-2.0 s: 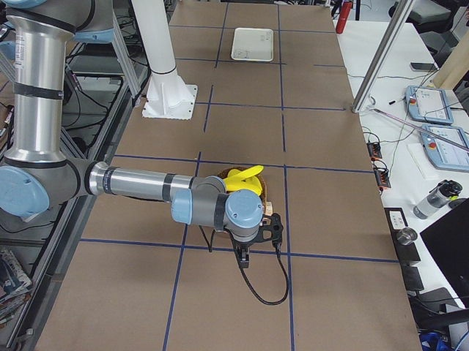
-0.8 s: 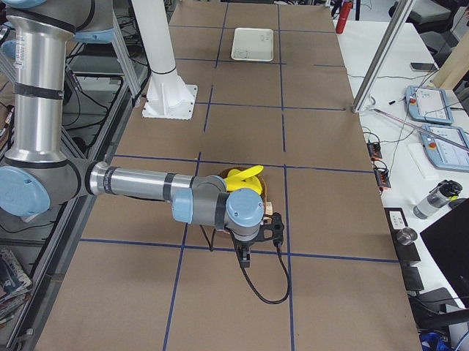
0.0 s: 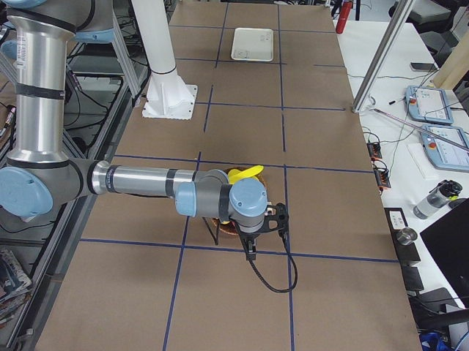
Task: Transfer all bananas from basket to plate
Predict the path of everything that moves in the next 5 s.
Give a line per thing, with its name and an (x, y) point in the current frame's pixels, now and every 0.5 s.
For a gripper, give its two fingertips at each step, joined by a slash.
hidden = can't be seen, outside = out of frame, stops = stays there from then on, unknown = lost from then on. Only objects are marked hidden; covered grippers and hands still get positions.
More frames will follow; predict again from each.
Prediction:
yellow banana: hidden (238, 206) (238, 206) (238, 206) (238, 206) (238, 206) (238, 206) (240, 205) (243, 204) (255, 189) (269, 169)
robot's right gripper: (248, 225)/(250, 252) (259, 211)/(264, 237) (242, 193)/(243, 217) (234, 189)/(235, 212) (230, 193)/(232, 213) (229, 200)/(231, 221) (227, 200)/(230, 220) (229, 205)/(230, 214) (232, 203)/(233, 212) (226, 200)/(227, 209) (234, 194)/(235, 204)

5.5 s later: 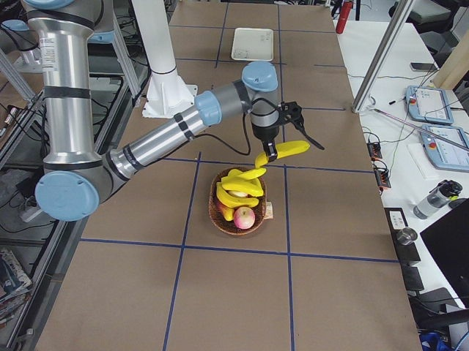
yellow banana: (283, 150) (279, 107) (269, 83) (254, 71) (251, 66) (250, 63) (249, 62) (248, 62) (247, 62) (250, 64) (256, 59)
robot's left gripper: outside/(258, 1) (269, 3)/(267, 8) (277, 21)/(277, 24) (277, 38)/(280, 37) (267, 52)/(273, 46) (251, 63)/(258, 56) (246, 68)/(252, 61) (246, 69)/(252, 63) (248, 68)/(251, 66) (250, 69)/(253, 67) (263, 67)/(265, 67)
robot's right gripper: (268, 151)/(271, 160) (272, 99)/(273, 106) (256, 80)/(257, 87) (244, 70)/(244, 77) (239, 64)/(239, 71) (239, 62)/(239, 69) (238, 62)/(239, 68) (238, 62)/(239, 68) (238, 60)/(238, 70) (236, 53)/(237, 70) (238, 57)/(239, 74)

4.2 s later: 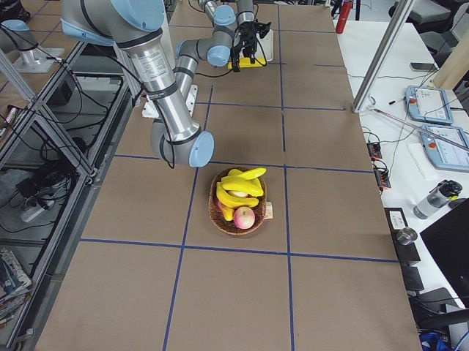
yellow banana: (247, 62) (252, 65) (261, 52) (261, 40) (259, 30) (258, 29) stops
robot's left gripper: (249, 68)/(251, 66) (257, 71)/(260, 69) (263, 58)/(265, 59) (257, 39)/(258, 41) (257, 31)/(257, 34) (256, 30)/(257, 35) (257, 24)/(259, 31) (260, 18)/(263, 23) stops
robot's right gripper: (237, 56)/(238, 71) (236, 52)/(236, 69) (242, 67)/(242, 84) (247, 85)/(245, 101) (247, 87)/(245, 104) (247, 88)/(245, 104) (244, 97)/(244, 113) (240, 115)/(241, 130) (236, 134)/(238, 150) (237, 161)/(238, 180) (237, 174)/(237, 191)

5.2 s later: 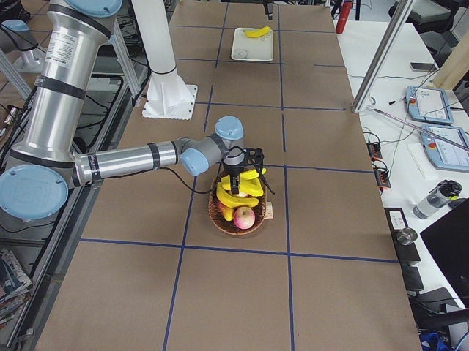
yellow banana: (243, 186) (243, 186) (244, 183) (247, 170) (251, 158) (254, 142) (253, 109) (251, 77) (245, 68) (242, 65) (240, 63)
robot's left gripper: (264, 18)/(267, 23) (264, 18)/(267, 23) (264, 18)/(267, 23) (264, 18)/(267, 23) (265, 18)/(267, 23) (267, 20)/(269, 24) (271, 34)/(275, 36) (262, 50)/(267, 48) (251, 59)/(257, 52) (246, 64)/(252, 57) (240, 69)/(246, 63)
robot's right gripper: (236, 177)/(236, 193) (233, 177)/(234, 192) (231, 181)/(232, 195) (231, 182)/(231, 191) (234, 172)/(234, 181) (248, 137)/(249, 147) (255, 100)/(256, 108) (245, 75)/(245, 83) (236, 65)/(237, 73) (231, 63)/(232, 70) (230, 61)/(231, 69)

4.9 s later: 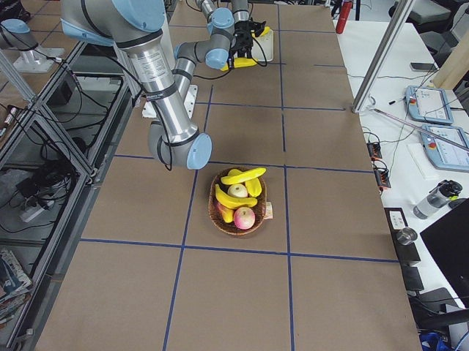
yellow banana: (240, 63) (239, 62) (241, 61) (247, 58) (252, 54) (257, 50) (257, 46) (257, 42) stops
robot's left gripper: (241, 68)/(247, 62) (240, 69)/(244, 65) (241, 69)/(243, 66) (245, 70)/(248, 68) (256, 62)/(258, 63) (256, 49)/(258, 51) (255, 39)/(257, 42) (257, 36)/(258, 40) (257, 32)/(260, 40) (257, 29)/(260, 36) (257, 29)/(261, 35)
robot's right gripper: (230, 61)/(231, 69) (230, 61)/(231, 69) (229, 58)/(231, 70) (227, 52)/(229, 69) (230, 63)/(231, 80) (238, 91)/(238, 108) (241, 115)/(243, 131) (243, 120)/(244, 137) (244, 133)/(246, 149) (243, 150)/(246, 167) (240, 157)/(242, 175)

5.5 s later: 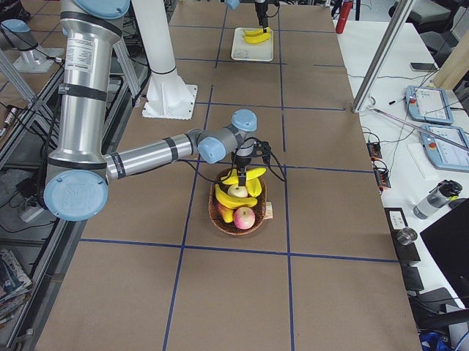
slender yellow banana: (244, 176) (244, 176) (244, 176) (244, 176) (244, 167) (245, 157) (251, 119) (256, 84) (249, 73) (246, 69) (244, 66)
robot's left gripper: (257, 29)/(261, 35) (258, 29)/(261, 35) (258, 29)/(262, 35) (258, 29)/(262, 35) (258, 29)/(262, 35) (259, 29)/(263, 36) (265, 34)/(268, 40) (268, 48)/(271, 52) (260, 57)/(265, 54) (251, 63)/(257, 58) (245, 69)/(251, 64)
robot's right gripper: (239, 167)/(241, 185) (237, 168)/(239, 184) (235, 167)/(236, 183) (234, 170)/(235, 185) (234, 173)/(235, 181) (236, 157)/(236, 166) (250, 114)/(251, 122) (246, 83)/(247, 90) (240, 73)/(240, 80) (236, 69)/(236, 76) (235, 67)/(235, 74)

